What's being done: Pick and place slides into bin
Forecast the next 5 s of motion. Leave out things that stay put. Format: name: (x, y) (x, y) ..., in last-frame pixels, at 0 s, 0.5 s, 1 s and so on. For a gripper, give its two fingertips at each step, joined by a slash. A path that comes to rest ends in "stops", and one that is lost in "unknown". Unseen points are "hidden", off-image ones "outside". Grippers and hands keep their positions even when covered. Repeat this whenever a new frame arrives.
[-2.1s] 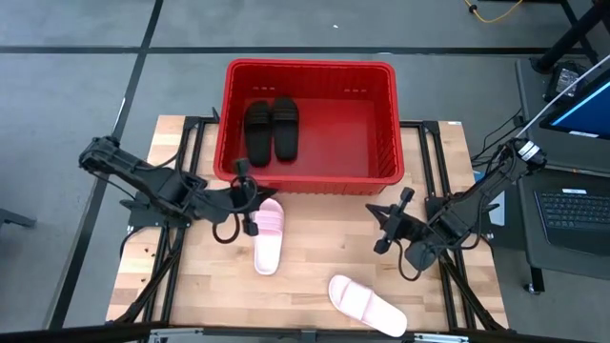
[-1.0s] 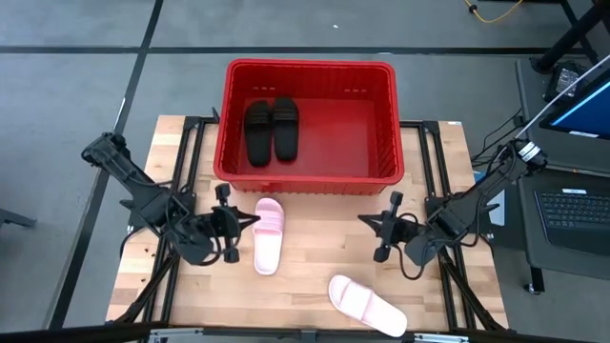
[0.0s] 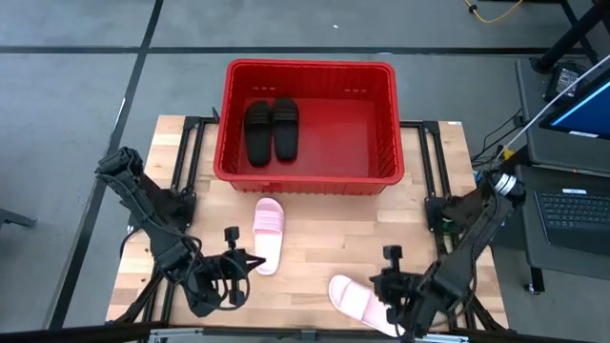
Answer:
pink slide sandal: (367, 306) (367, 306) (367, 306) (367, 306) (367, 306) (366, 306) (363, 306) (356, 304) (348, 299) (345, 264) (343, 210)
robot's left gripper: (266, 260)/(266, 260) (265, 263)/(265, 263) (265, 263)/(265, 264) (266, 260)/(266, 263) (266, 258)/(266, 262) (266, 258)/(266, 262) (266, 259)/(266, 262) (266, 259)/(266, 262) (264, 266)/(264, 267) (263, 266)/(263, 266) (256, 239)/(256, 239)
robot's right gripper: (371, 279)/(371, 279) (380, 293)/(380, 293) (376, 298)/(376, 291) (375, 299)/(375, 289) (373, 297)/(373, 287) (367, 298)/(367, 288) (362, 298)/(360, 288) (357, 296)/(356, 288) (351, 285)/(351, 284) (341, 244)/(341, 243) (340, 187)/(340, 186)

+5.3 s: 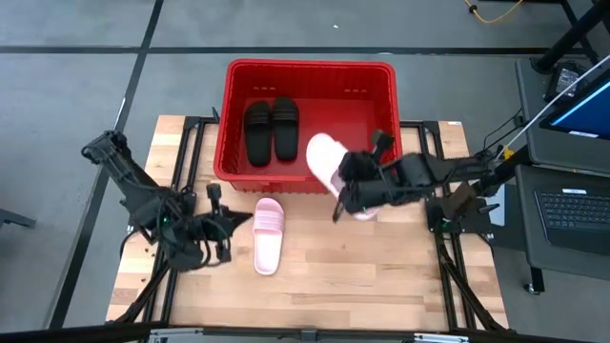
pink slide sandal: (341, 177) (344, 141) (343, 124) (340, 124) (339, 119) (339, 120) (336, 124) (334, 124) (332, 124) stops
robot's left gripper: (253, 214)/(253, 214) (256, 182)/(256, 182) (257, 175)/(257, 175) (250, 161)/(250, 161) (240, 150)/(240, 150) (235, 146)/(235, 147) stops
robot's right gripper: (349, 156)/(350, 155) (356, 118)/(356, 117) (358, 106)/(358, 105) (355, 107)/(355, 106) (352, 101)/(353, 101) (350, 102)/(351, 101) (349, 110)/(349, 109) (347, 108)/(348, 108) (346, 108)/(346, 108) (341, 109)/(341, 109) (340, 111)/(341, 110)

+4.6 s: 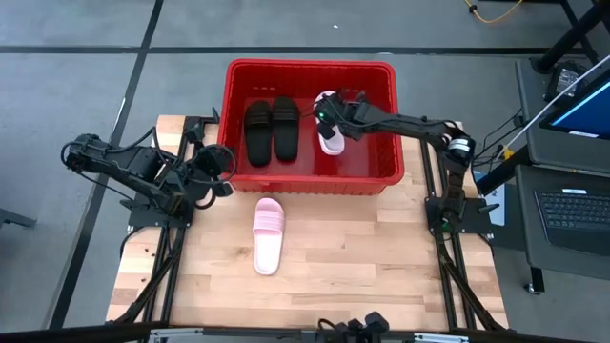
pink slide sandal: (330, 123) (327, 125) (325, 127) (325, 129) (323, 131) stops
robot's right gripper: (341, 109)/(342, 109) (340, 111)/(340, 110) (338, 115)/(338, 114) (337, 116)/(337, 116) (335, 119)/(336, 118) (335, 119)/(336, 119) (333, 120)/(336, 118) (330, 122)/(332, 119) (326, 124)/(331, 120) (322, 126)/(331, 117) (321, 129)/(329, 120)

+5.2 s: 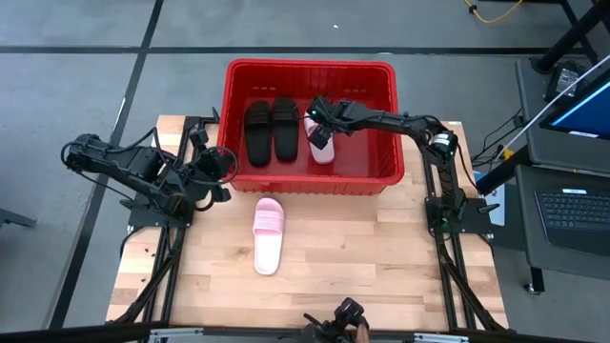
robot's left gripper: (237, 155)/(237, 155) (237, 156)/(237, 156) (237, 156)/(237, 156) (236, 154)/(236, 154) (236, 153)/(236, 153) (231, 163)/(231, 163) (245, 209)/(245, 209) (249, 229)/(249, 229) (253, 230)/(252, 234) (256, 223)/(256, 232) (259, 221)/(259, 230)
robot's right gripper: (323, 128)/(331, 119) (316, 125)/(324, 115) (320, 124)/(326, 118) (329, 129)/(329, 129) (329, 149)/(329, 149) (327, 185)/(328, 185) (312, 212)/(313, 212) (302, 224)/(302, 223) (298, 231)/(298, 230) (298, 236)/(298, 235) (298, 236)/(298, 235)

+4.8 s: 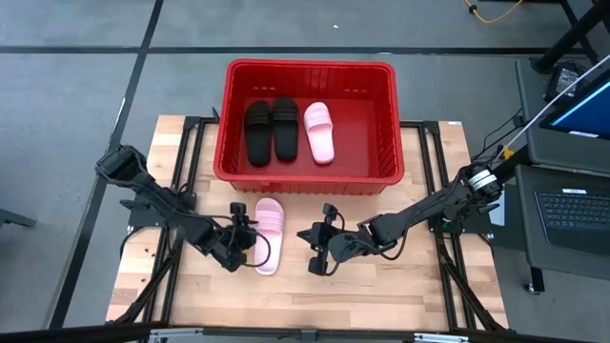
pink slide sandal: (268, 236) (265, 238) (265, 240) (272, 236) (279, 225) (284, 208) (289, 208) (290, 206) (295, 201) stops
robot's left gripper: (258, 222)/(258, 232) (259, 223)/(259, 228) (262, 222)/(262, 222) (270, 221)/(270, 222) (275, 209)/(275, 210) (277, 191)/(277, 191) (284, 192)/(284, 192) (285, 193)/(285, 193) (287, 196)/(287, 196) (289, 200)/(289, 200) (291, 207)/(292, 209)
robot's right gripper: (298, 236)/(298, 235) (298, 236)/(298, 235) (298, 236)/(298, 235) (296, 240)/(297, 239) (286, 250)/(286, 249) (291, 231)/(292, 228) (289, 214)/(293, 204) (295, 207)/(298, 199) (301, 199)/(304, 191) (304, 194)/(306, 189) (305, 191)/(306, 191)

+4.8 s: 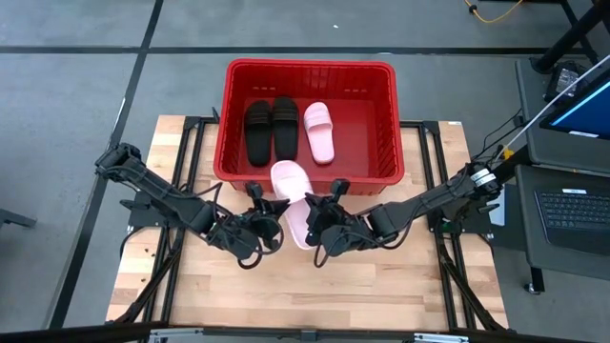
pink slide sandal: (296, 204) (297, 203) (313, 177) (328, 153) (339, 136) (349, 127) (356, 127) (355, 127) (356, 127) (354, 127) (351, 128)
robot's left gripper: (290, 203)/(290, 204) (288, 203)/(290, 210) (254, 202)/(255, 204) (245, 184)/(245, 184) (238, 182)/(238, 182) stops
robot's right gripper: (305, 192)/(306, 191) (306, 190)/(306, 190) (318, 172)/(319, 172) (337, 137)/(338, 137) (349, 121)/(349, 121) (358, 113)/(358, 113) (363, 113)/(363, 113) (362, 114)/(362, 114) (363, 113)/(363, 113) (361, 114)/(361, 114) (356, 115)/(356, 115)

